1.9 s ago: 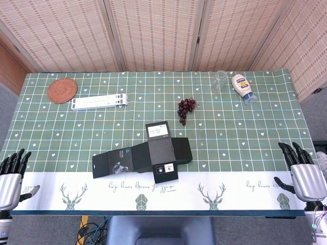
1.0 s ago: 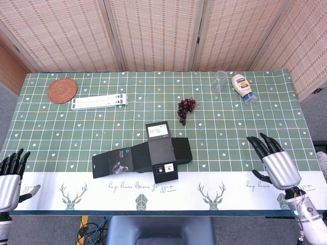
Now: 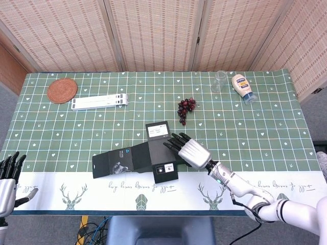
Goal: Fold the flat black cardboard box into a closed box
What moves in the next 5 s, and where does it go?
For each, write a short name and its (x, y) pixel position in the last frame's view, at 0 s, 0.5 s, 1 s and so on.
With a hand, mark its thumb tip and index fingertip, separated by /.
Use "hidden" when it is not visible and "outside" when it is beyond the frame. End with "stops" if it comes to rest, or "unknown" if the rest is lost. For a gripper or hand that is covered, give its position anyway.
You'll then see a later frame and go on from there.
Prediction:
black cardboard box: (147, 155) (147, 155) (139, 153) (140, 154) (152, 158) (159, 160) (160, 157) (150, 159) stops
left robot hand: (37, 189)/(25, 156) (36, 191)/(24, 157) (35, 192)/(23, 158) (36, 192)/(24, 159) (39, 192)/(28, 158) (44, 192)/(34, 158) (45, 193)/(37, 159) (45, 193)/(36, 160) (45, 193)/(36, 159) (47, 192)/(40, 158) (50, 191)/(43, 157)
right robot hand: (183, 163)/(164, 144) (173, 166)/(155, 150) (164, 165)/(148, 154) (158, 161)/(145, 151) (172, 148)/(157, 134) (182, 144)/(173, 131) (180, 147)/(172, 132) (173, 145)/(165, 131) (175, 147)/(169, 123) (192, 156)/(184, 127) (195, 172)/(183, 141)

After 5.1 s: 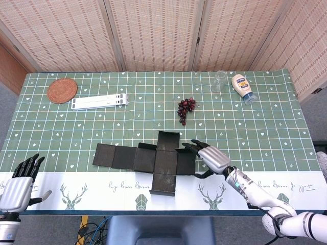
black cardboard box: (151, 161) (146, 160) (137, 154) (130, 151) (130, 151) (130, 151) (131, 156) (145, 157) (148, 157) (148, 157) (151, 159)
left robot hand: (51, 191)/(44, 157) (48, 193)/(40, 159) (44, 193)/(36, 159) (43, 194)/(34, 159) (44, 194)/(35, 160) (42, 195)/(33, 161) (44, 195)/(35, 161) (46, 194)/(38, 160) (46, 193)/(38, 159) (44, 195)/(35, 161) (44, 197)/(35, 162)
right robot hand: (195, 175)/(182, 144) (189, 172)/(172, 145) (180, 154)/(162, 130) (168, 152)/(150, 129) (162, 170)/(145, 152) (159, 173)/(148, 161) (164, 166)/(156, 160) (178, 151)/(171, 141) (175, 150)/(163, 137) (161, 166)/(151, 157) (161, 168)/(151, 156)

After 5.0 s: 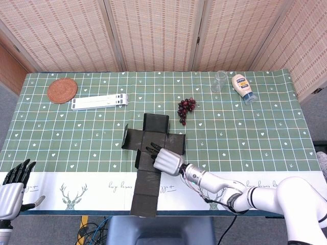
black cardboard box: (151, 159) (163, 155) (168, 154) (168, 154) (168, 154) (168, 154) (155, 156) (149, 158) (149, 158) (152, 157) (163, 150)
left robot hand: (44, 197)/(35, 162) (46, 195)/(37, 161) (48, 194)/(40, 160) (49, 194)/(41, 160) (49, 195)/(41, 161) (46, 196)/(38, 162) (43, 197)/(34, 164) (43, 198)/(33, 164) (43, 198)/(34, 164) (41, 199)/(31, 166) (41, 200)/(31, 166)
right robot hand: (161, 168)/(151, 156) (172, 162)/(160, 151) (193, 150)/(180, 133) (207, 141)/(200, 118) (196, 129)/(193, 110) (183, 133)/(178, 109) (157, 136)/(148, 115) (141, 147)/(131, 128) (140, 162)/(126, 151) (142, 168)/(130, 162) (155, 166)/(145, 160)

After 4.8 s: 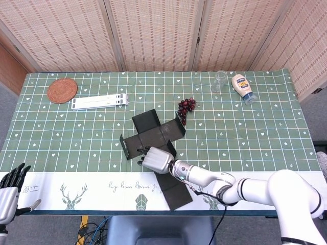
black cardboard box: (158, 154) (171, 144) (176, 140) (175, 140) (171, 143) (170, 145) (170, 145) (169, 145) (163, 148) (153, 157) (151, 159)
right robot hand: (149, 168)/(138, 163) (165, 163)/(154, 155) (169, 157)/(155, 142) (151, 154)/(138, 139) (126, 166)/(114, 154) (141, 160)/(126, 144) (170, 155)/(155, 132) (192, 152)/(178, 123) (183, 155)/(169, 129) (170, 155)/(155, 129) (150, 149)/(135, 130)

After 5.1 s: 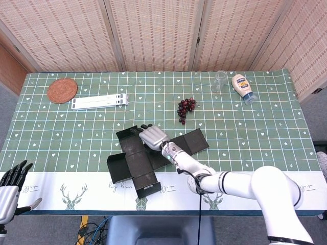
left robot hand: (41, 198)/(32, 164) (37, 201)/(27, 166) (40, 196)/(32, 161) (54, 186)/(53, 154) (84, 168)/(95, 146) (105, 158)/(119, 142) (112, 149)/(123, 133) (111, 141)/(120, 126) (104, 139)/(113, 122) (88, 147)/(93, 122) (77, 156)/(81, 129)
right robot hand: (146, 148)/(131, 130) (134, 146)/(119, 128) (135, 147)/(119, 129) (151, 148)/(133, 126) (184, 145)/(167, 119) (196, 144)/(183, 119) (200, 145)/(187, 120) (202, 147)/(189, 122) (203, 152)/(188, 125) (197, 159)/(179, 130) (185, 161)/(167, 137)

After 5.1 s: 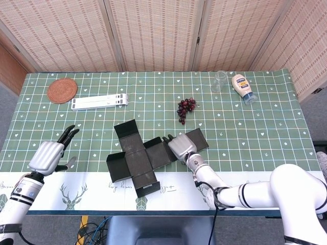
left robot hand: (75, 158)/(79, 130) (71, 160)/(73, 133) (69, 163)/(71, 135) (69, 165)/(71, 137) (69, 165)/(71, 137) (68, 164)/(71, 136) (75, 167)/(83, 139) (87, 167)/(97, 140) (104, 168)/(112, 140) (116, 172)/(119, 140) (122, 173)/(121, 138)
right robot hand: (182, 162)/(164, 138) (178, 159)/(164, 137) (174, 158)/(162, 138) (172, 158)/(162, 139) (172, 158)/(162, 138) (173, 157)/(162, 137) (177, 156)/(166, 136) (178, 157)/(168, 136) (177, 157)/(166, 136) (171, 156)/(160, 137) (164, 156)/(151, 137)

